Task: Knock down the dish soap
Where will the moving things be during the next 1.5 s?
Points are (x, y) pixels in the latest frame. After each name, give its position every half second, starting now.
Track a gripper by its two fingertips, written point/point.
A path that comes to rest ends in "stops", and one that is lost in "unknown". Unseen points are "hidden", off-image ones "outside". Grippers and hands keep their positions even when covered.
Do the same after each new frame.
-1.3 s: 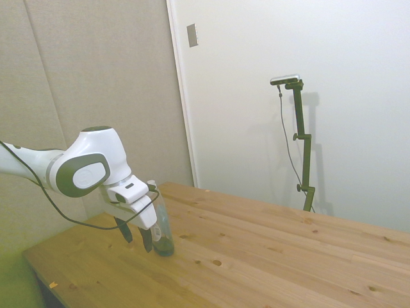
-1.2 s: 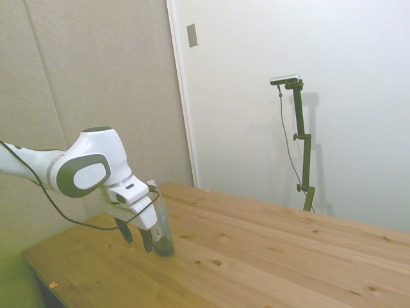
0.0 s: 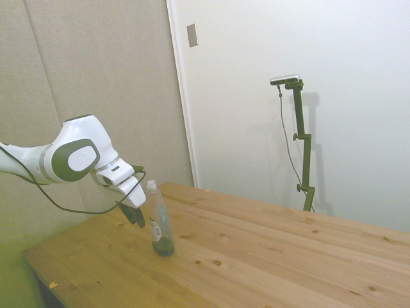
clear dish soap bottle: (159, 223) (163, 220) (182, 224) (195, 223)
gripper: (143, 224)/(136, 220) (154, 218)/(152, 217) (171, 209)/(171, 209) (194, 200)/(194, 200)

